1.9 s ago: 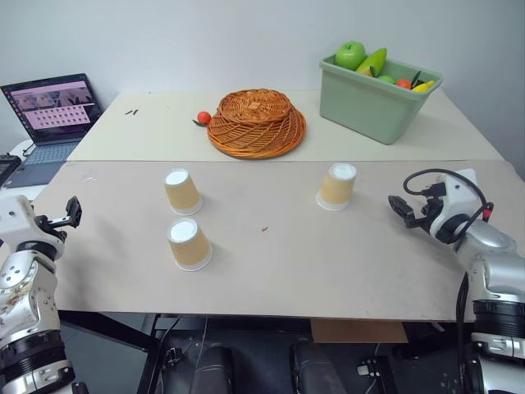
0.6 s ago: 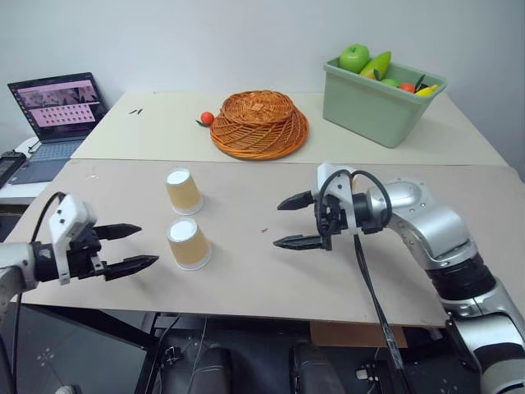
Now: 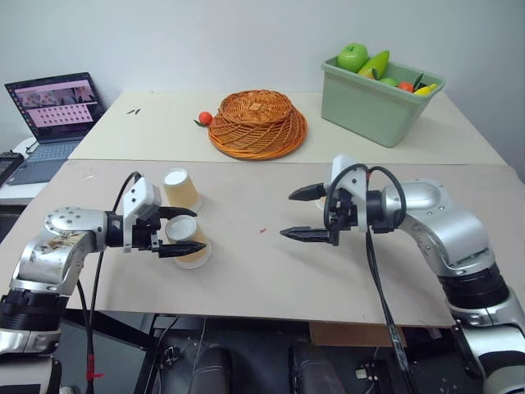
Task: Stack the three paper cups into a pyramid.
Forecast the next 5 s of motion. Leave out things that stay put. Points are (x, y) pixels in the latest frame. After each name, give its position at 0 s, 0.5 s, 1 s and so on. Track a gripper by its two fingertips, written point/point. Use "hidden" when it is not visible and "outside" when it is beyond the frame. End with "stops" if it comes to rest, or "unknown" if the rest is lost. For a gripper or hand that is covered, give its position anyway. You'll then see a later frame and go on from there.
tan paper cup: (188, 242) (191, 238) (245, 219) (266, 218) (266, 218) (273, 218) (273, 218) (272, 218) (272, 218) (272, 218) (282, 222)
tan paper cup: (182, 191) (184, 191) hidden (196, 189) (196, 189) (204, 187) (205, 183) (206, 180) (220, 192) (233, 205) (248, 217)
tan paper cup: (336, 189) (337, 189) hidden (348, 191) (348, 191) (355, 193) stops
left gripper: (207, 245)/(197, 214) (208, 237)/(200, 214) (260, 222)/(252, 196) (281, 228)/(270, 195) (263, 172)/(242, 137) (203, 191)/(168, 190) (212, 179)/(180, 176) (220, 172)/(191, 166) (234, 186)/(210, 174) (247, 200)/(228, 182) (261, 213)/(245, 191)
right gripper: (280, 232)/(288, 197) (281, 231)/(291, 198) (287, 220)/(299, 188) (294, 213)/(308, 180) (290, 209)/(304, 179) (288, 217)/(301, 188) (288, 216)/(302, 187) (289, 214)/(304, 185) (291, 215)/(307, 187) (294, 216)/(310, 189) (299, 216)/(316, 190)

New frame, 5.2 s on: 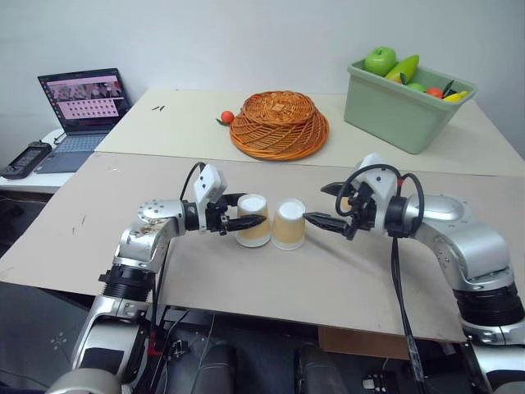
tan paper cup: (253, 221) (249, 227) stops
tan paper cup: (354, 193) (350, 193) (348, 193) (346, 192) (347, 192) (345, 194) (322, 185) (292, 174) (268, 172) (266, 182) (264, 191)
left gripper: (267, 218)/(252, 195) (269, 233)/(251, 201) (253, 220)/(242, 188) (243, 210)/(232, 174) (244, 210)/(233, 176) (245, 211)/(234, 176) (245, 216)/(233, 182) (245, 221)/(232, 188) (246, 226)/(233, 193) stops
right gripper: (303, 215)/(320, 190) (305, 213)/(324, 187) (334, 214)/(352, 190) (367, 214)/(385, 193) (347, 204)/(365, 183) (336, 193)/(353, 171) (314, 183)/(329, 159) (286, 172)/(299, 144) (262, 170)/(276, 140) (260, 180)/(272, 149) (257, 190)/(267, 157)

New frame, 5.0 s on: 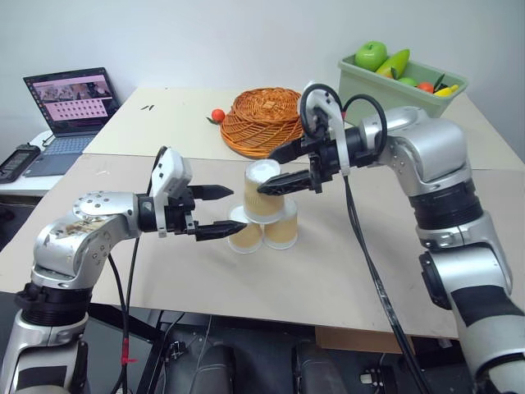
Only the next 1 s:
left gripper: (248, 225)/(235, 192) (227, 215)/(208, 188) (206, 205)/(181, 184)
right gripper: (257, 190)/(267, 157) (293, 137)/(306, 115) (329, 84)/(345, 74)

